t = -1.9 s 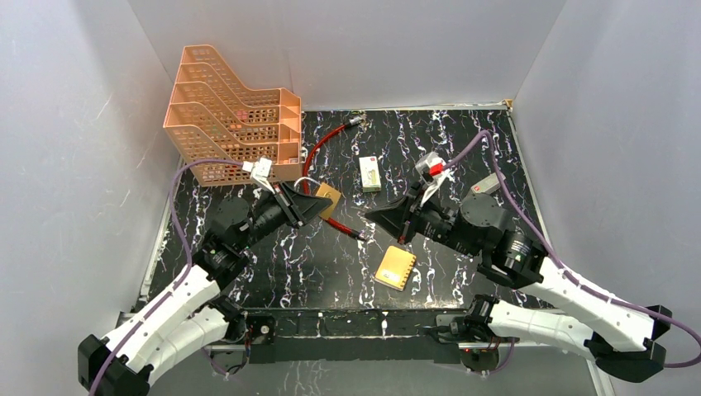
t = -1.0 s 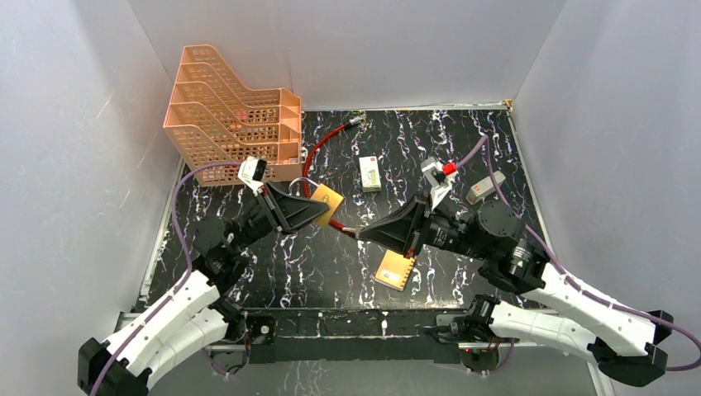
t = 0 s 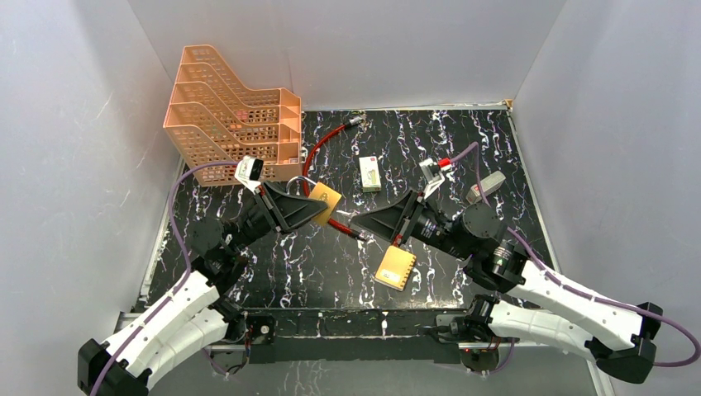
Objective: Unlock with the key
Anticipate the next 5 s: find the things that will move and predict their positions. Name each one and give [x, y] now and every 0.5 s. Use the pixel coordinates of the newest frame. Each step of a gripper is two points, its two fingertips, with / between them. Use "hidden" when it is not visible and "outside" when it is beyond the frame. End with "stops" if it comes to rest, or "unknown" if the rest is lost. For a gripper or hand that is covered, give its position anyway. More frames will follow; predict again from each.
brass padlock: [320, 200] [321, 197] [321, 196] [321, 196] [321, 195] [321, 192] [324, 190] [330, 186] [330, 197] [327, 205] [330, 212]
small silver key: [345, 216] [344, 213] [344, 211] [344, 210] [344, 209] [344, 206] [345, 203] [349, 199] [346, 211] [343, 222] [344, 228]
robot's left gripper: [328, 202]/[326, 202] [329, 201]/[327, 201] [330, 198]/[328, 198] [330, 198]/[328, 198] [330, 196]/[329, 196] [331, 194]/[330, 193] [331, 192]/[330, 191] [340, 189]/[340, 189] [339, 202]/[340, 204] [337, 210]/[337, 216] [336, 215]/[337, 219]
robot's right gripper: [352, 217]/[352, 217] [348, 216]/[348, 216] [349, 212]/[349, 212] [350, 211]/[350, 211] [349, 210]/[349, 210] [348, 207]/[348, 207] [344, 204]/[344, 204] [345, 201]/[345, 201] [345, 214]/[345, 214] [341, 222]/[341, 222] [354, 232]/[359, 223]

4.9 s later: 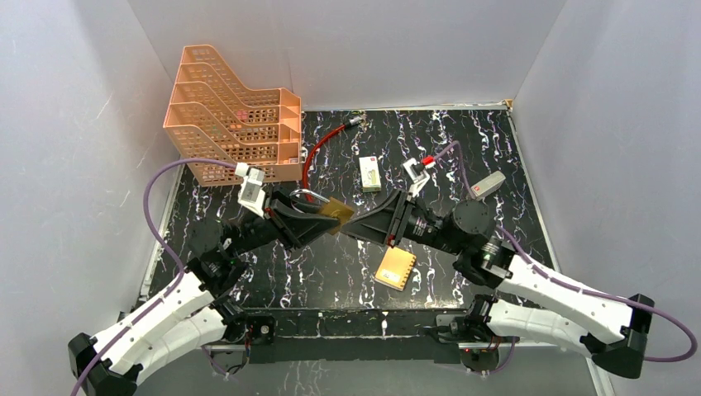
brass padlock: [331, 211] [328, 219] [330, 223] [326, 225] [323, 233] [322, 243] [325, 244] [326, 236] [326, 226] [351, 214] [364, 209]
small silver key: [344, 228] [349, 231] hidden hidden [344, 256] [345, 258] [346, 261] [344, 260] [344, 250] hidden hidden
robot's left gripper: [339, 212]/[339, 217] [335, 220]/[335, 224] [339, 226]/[339, 229] [337, 228]/[336, 232] [331, 225]/[329, 233] [316, 216]/[316, 220] [316, 211]/[316, 213] [319, 209]/[319, 210] [326, 190]/[327, 190] [330, 173]/[339, 156] [315, 205]/[316, 203]
robot's right gripper: [341, 225]/[342, 223] [352, 226]/[363, 211] [334, 228]/[346, 211] [331, 227]/[334, 221] [332, 226]/[332, 226] [335, 238]/[335, 238] [331, 238]/[332, 235] [318, 236]/[318, 235] [329, 212]/[331, 210] [360, 201]/[363, 199] [364, 205]/[367, 203]

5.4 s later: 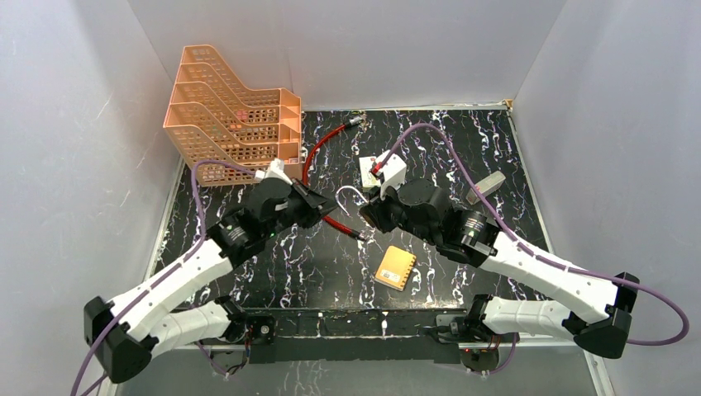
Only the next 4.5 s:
brass padlock: [365, 210] [369, 214] [391, 207] [411, 201] [408, 205] stops
small silver key: hidden [377, 243] [392, 230] [405, 219] stops
robot's left gripper: [336, 202]/[337, 201] [361, 180]/[362, 179] [300, 198]/[317, 186] [281, 229]/[296, 217] [281, 232]/[297, 220] [282, 233]/[298, 221] [282, 234]/[298, 222] [289, 236]/[305, 224] [299, 234]/[316, 223] [275, 224]/[301, 209]
robot's right gripper: [364, 206]/[367, 204] [366, 214]/[369, 212] [378, 203]/[381, 203] [411, 192]/[413, 194] [407, 198]/[409, 199] [417, 196]/[427, 203] [416, 173]/[424, 177] [410, 177]/[413, 178] [427, 189]/[430, 190] [410, 144]/[435, 149]

